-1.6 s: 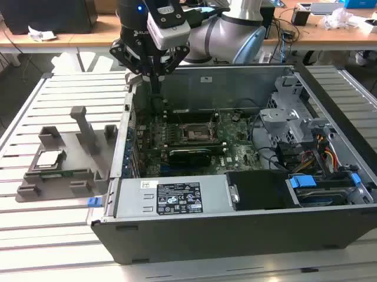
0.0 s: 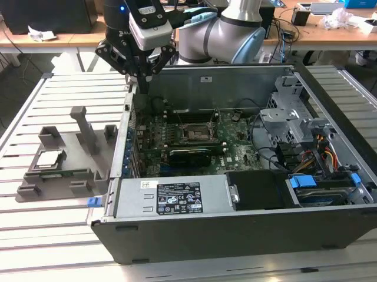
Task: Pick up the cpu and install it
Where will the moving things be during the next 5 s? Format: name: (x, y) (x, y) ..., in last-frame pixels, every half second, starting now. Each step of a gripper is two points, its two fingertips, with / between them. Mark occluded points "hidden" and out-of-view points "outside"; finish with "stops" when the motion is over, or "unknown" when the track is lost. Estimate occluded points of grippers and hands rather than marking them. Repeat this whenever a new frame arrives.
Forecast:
gripper: (149, 92)/(148, 92) (145, 92)/(145, 92) (142, 92)/(142, 92) (140, 92)/(139, 92) (138, 92)/(137, 92) (134, 92)/(134, 92) (131, 92)/(131, 92) (129, 92)/(128, 92) (126, 92)/(125, 92) (122, 92)/(122, 92) (119, 92)/(119, 92)

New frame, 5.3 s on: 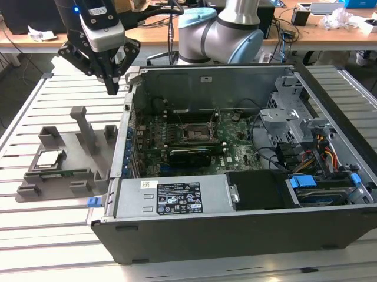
gripper: (117, 92)/(117, 92) (116, 92)/(115, 92) (113, 92)/(113, 92) (110, 92)/(110, 92) (105, 93)/(104, 93) (100, 93)/(99, 93) (95, 93)/(95, 93) (91, 93)/(90, 93) (86, 93)/(86, 93) (82, 93)/(81, 93) (78, 93)/(78, 93)

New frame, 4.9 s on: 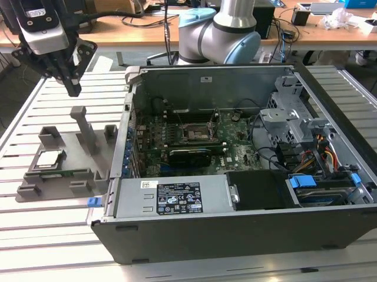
gripper: (79, 93)/(78, 93) (74, 94)/(74, 94) (68, 94)/(68, 94) (64, 94)/(64, 94) (58, 94)/(58, 94) (53, 94)/(52, 94) (48, 94)/(48, 94) (45, 95)/(44, 95) (41, 95)/(41, 95) (37, 95)/(37, 95) (33, 94)/(33, 94)

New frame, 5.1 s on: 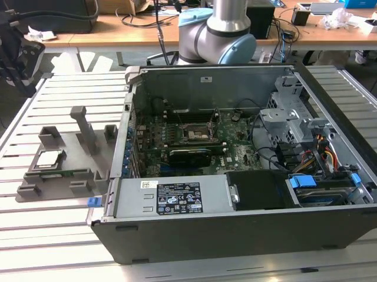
gripper: (32, 94)/(32, 94) (26, 93)/(26, 93) (20, 93)/(20, 93) (17, 94)/(17, 94) (14, 94)/(14, 94) (12, 94)/(12, 94) (9, 94)/(8, 94) (6, 95)/(6, 95) stops

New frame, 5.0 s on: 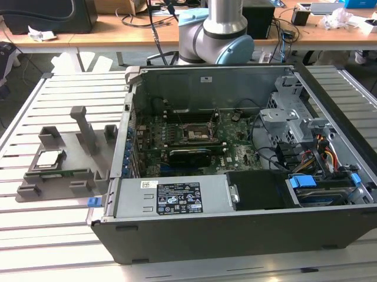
gripper: (6, 95)/(5, 95) (12, 95)/outside (19, 93)/outside (20, 94)/outside (20, 94)/outside (21, 95)/outside (22, 98)/outside (24, 101)/outside (25, 103)/outside (26, 104)/outside (27, 106)/outside

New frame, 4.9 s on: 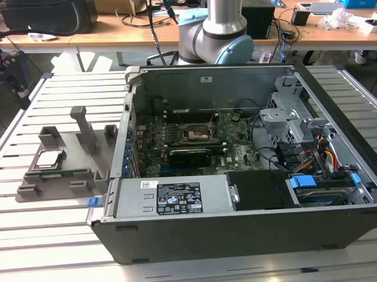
gripper: (27, 106)/outside (28, 107)/outside (29, 108)/outside (30, 110)/outside (30, 111)/outside (31, 112)/(0, 114) (32, 113)/(1, 115) (32, 114)/(2, 116) (33, 115)/(3, 118) stops

